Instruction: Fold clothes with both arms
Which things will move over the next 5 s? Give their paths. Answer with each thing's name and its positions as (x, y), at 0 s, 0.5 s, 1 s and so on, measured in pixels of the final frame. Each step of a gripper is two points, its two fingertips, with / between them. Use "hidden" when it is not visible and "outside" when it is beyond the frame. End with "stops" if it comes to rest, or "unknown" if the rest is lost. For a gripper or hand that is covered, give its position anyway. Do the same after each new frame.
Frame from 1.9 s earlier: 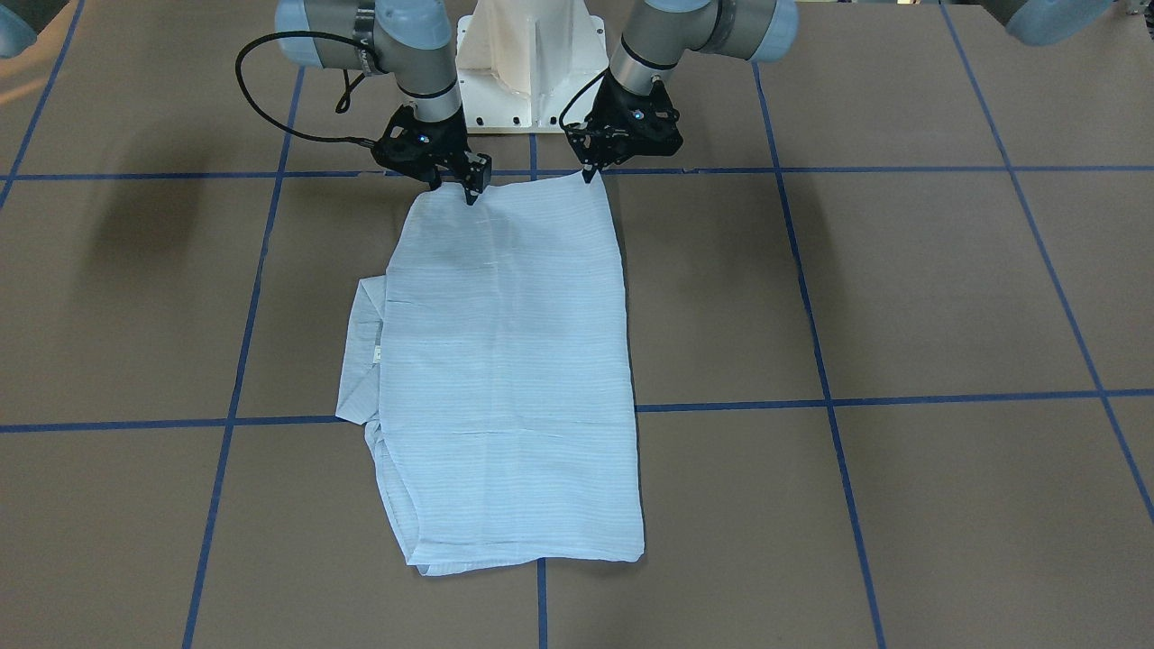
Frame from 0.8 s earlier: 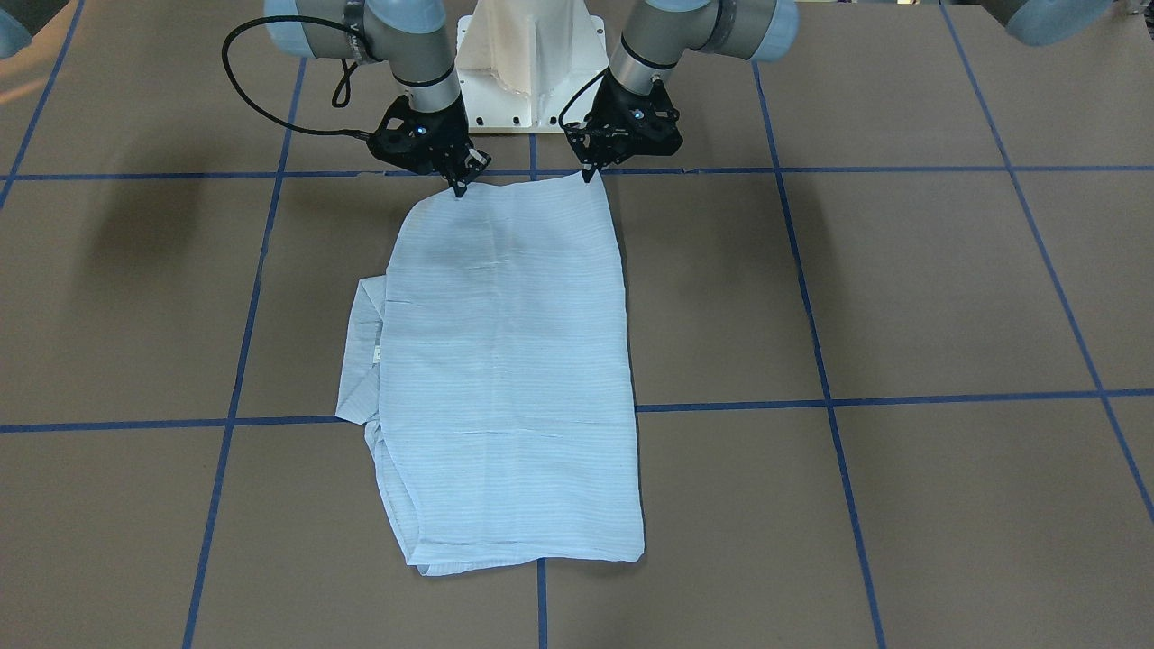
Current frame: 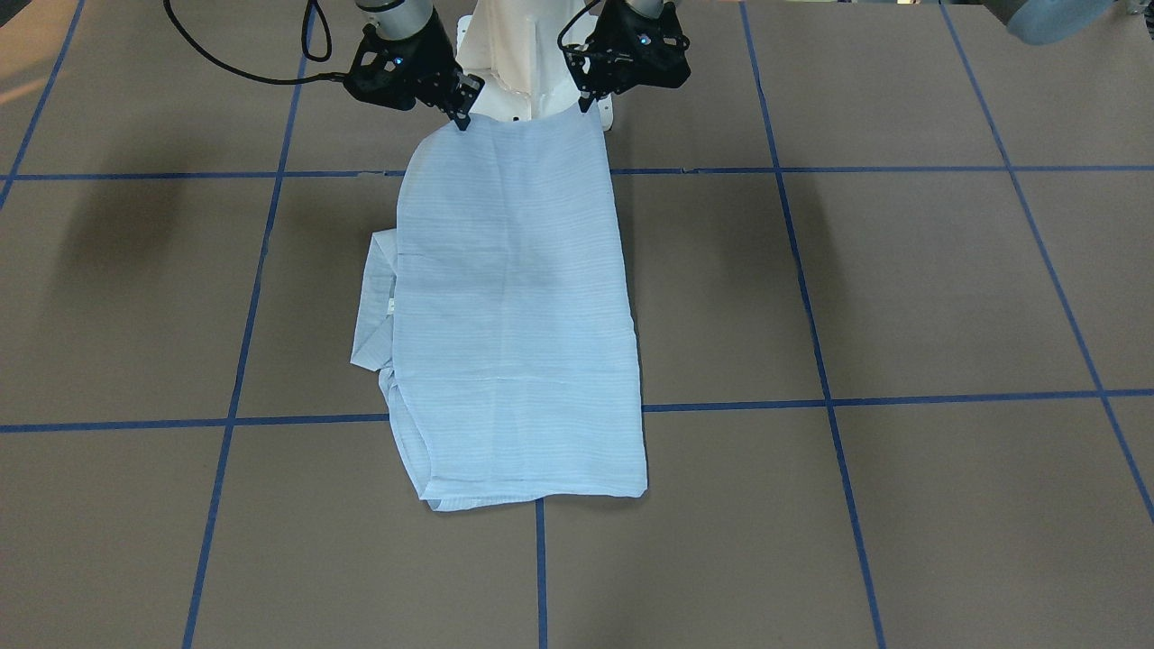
light blue shirt: (510, 314) (518, 259) (522, 256) (524, 281) (526, 306) (526, 318) stops
robot's left gripper: (584, 110)/(583, 110) (581, 38)/(581, 38) (595, 91)/(594, 91) (612, 194)/(611, 194) (623, 287)/(622, 287) (638, 335)/(637, 335) (638, 356)/(637, 356) (658, 359)/(630, 366) (713, 348)/(660, 360) (844, 322)/(780, 322) (1059, 318)/(979, 305)
robot's right gripper: (464, 129)/(464, 129) (471, 68)/(470, 68) (451, 126)/(450, 126) (445, 206)/(444, 206) (449, 286)/(448, 285) (475, 338)/(474, 338) (479, 354)/(478, 354) (503, 365)/(456, 353) (498, 364)/(431, 354) (319, 367)/(235, 373) (57, 361)/outside

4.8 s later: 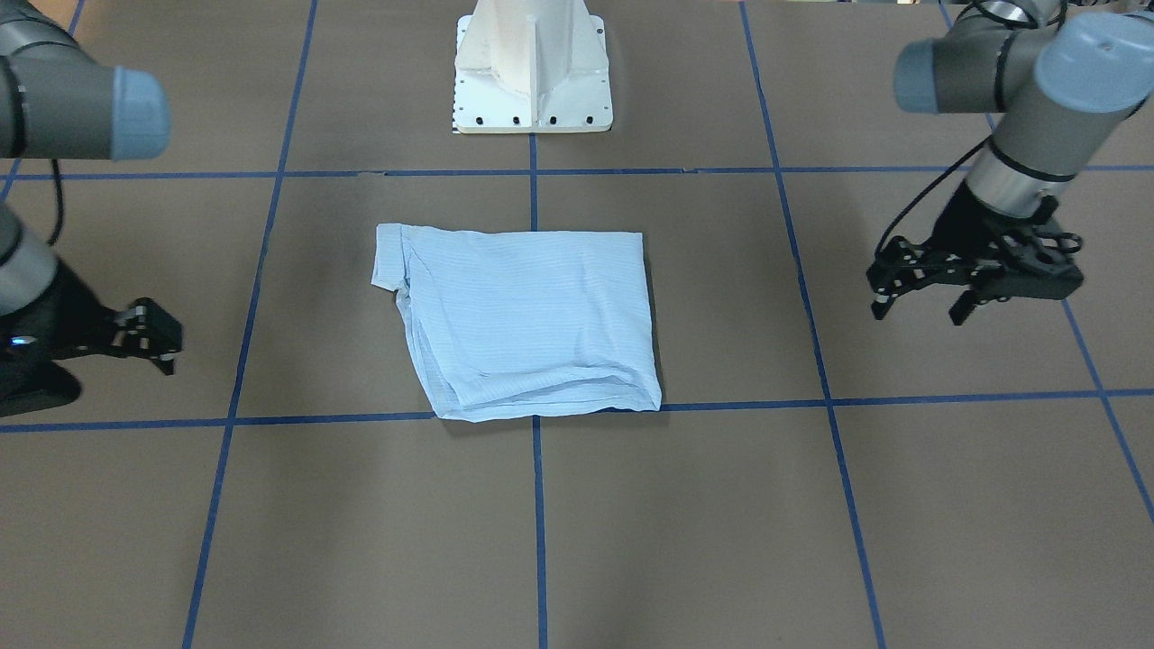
robot's left gripper: (948, 323)/(876, 317) outside/(1112, 286) outside outside outside outside stops
robot's right gripper: (178, 369)/(83, 386) outside outside outside outside outside outside stops

